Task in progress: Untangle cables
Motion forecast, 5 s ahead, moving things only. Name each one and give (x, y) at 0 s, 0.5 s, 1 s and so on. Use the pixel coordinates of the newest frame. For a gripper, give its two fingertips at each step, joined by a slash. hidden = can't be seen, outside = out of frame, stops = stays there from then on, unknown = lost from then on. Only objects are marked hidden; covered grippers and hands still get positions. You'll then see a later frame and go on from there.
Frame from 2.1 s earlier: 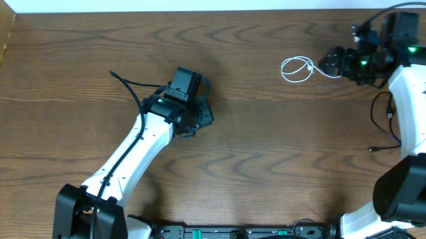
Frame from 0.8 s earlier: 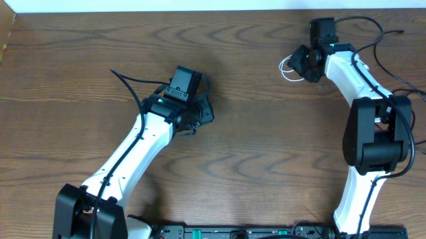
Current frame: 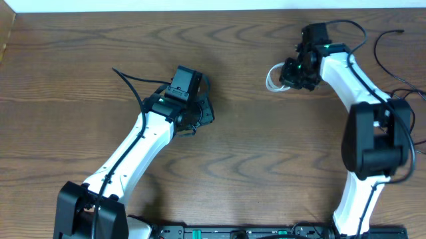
white cable: (285, 77) (285, 95) (286, 114) (280, 120) (279, 118) (276, 108) (269, 88) (273, 93) (272, 89) (271, 84) (264, 86)
robot's left gripper: (204, 116)/(211, 113) (210, 118)/(217, 116) (248, 136)/(255, 137) (257, 126)/(274, 134) (263, 123)/(280, 127) (272, 125)/(287, 130) (277, 131)/(290, 136) (261, 100)/(277, 104) (248, 95)/(261, 84) (255, 104)/(264, 82) (258, 103)/(262, 84)
robot's right gripper: (283, 82)/(283, 82) (289, 103)/(289, 103) (287, 105)/(287, 105) (284, 103)/(284, 103) (280, 95)/(280, 95) (277, 79)/(277, 79) (274, 67)/(274, 67) (273, 68)/(273, 68) (273, 68)/(273, 68) (273, 61)/(273, 61) (267, 60)/(267, 60)

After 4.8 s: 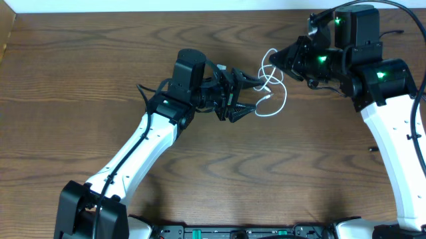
white cable: (271, 82) (256, 91) (260, 89) (264, 88) (293, 77) (348, 81) (389, 98) (392, 109) stops
robot's left gripper: (257, 105)/(264, 83) (259, 96)/(260, 90) (231, 132)/(232, 131) (208, 136)/(209, 136) (196, 141)/(214, 128) (188, 140)/(210, 125) (184, 140)/(207, 126) (182, 140)/(205, 126) (176, 126)/(202, 117) (150, 139)/(180, 134) (137, 161)/(168, 153)
robot's right gripper: (270, 59)/(270, 59) (261, 62)/(261, 62) (286, 44)/(286, 44) (320, 35)/(320, 35) (322, 39)/(322, 39) (378, 47)/(378, 47) outside (400, 85)/(420, 99) (343, 76)/(368, 89) (290, 101)/(322, 100) (294, 121)/(328, 121)

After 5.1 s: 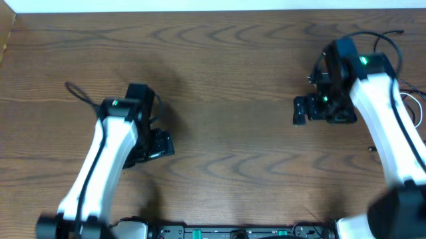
robot's left gripper: (136, 161)/(167, 153) (118, 160)/(153, 151) (113, 166)/(149, 157) stops
robot's right gripper: (295, 121)/(329, 121) (309, 131)/(347, 126) (312, 139)/(351, 135) (316, 140)/(356, 136) (314, 134)/(355, 126) (316, 136)/(357, 129) (316, 131)/(356, 126) (311, 136)/(348, 130) stops

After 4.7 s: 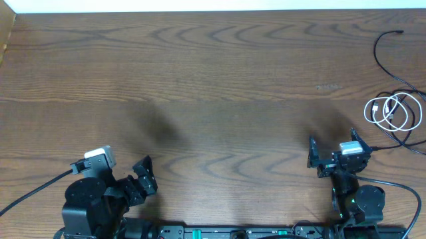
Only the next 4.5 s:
robot's left gripper: (113, 166)/(149, 157) (110, 170)/(147, 160) (107, 166)/(140, 155) (112, 139)/(146, 132) (122, 134)/(158, 134) stops

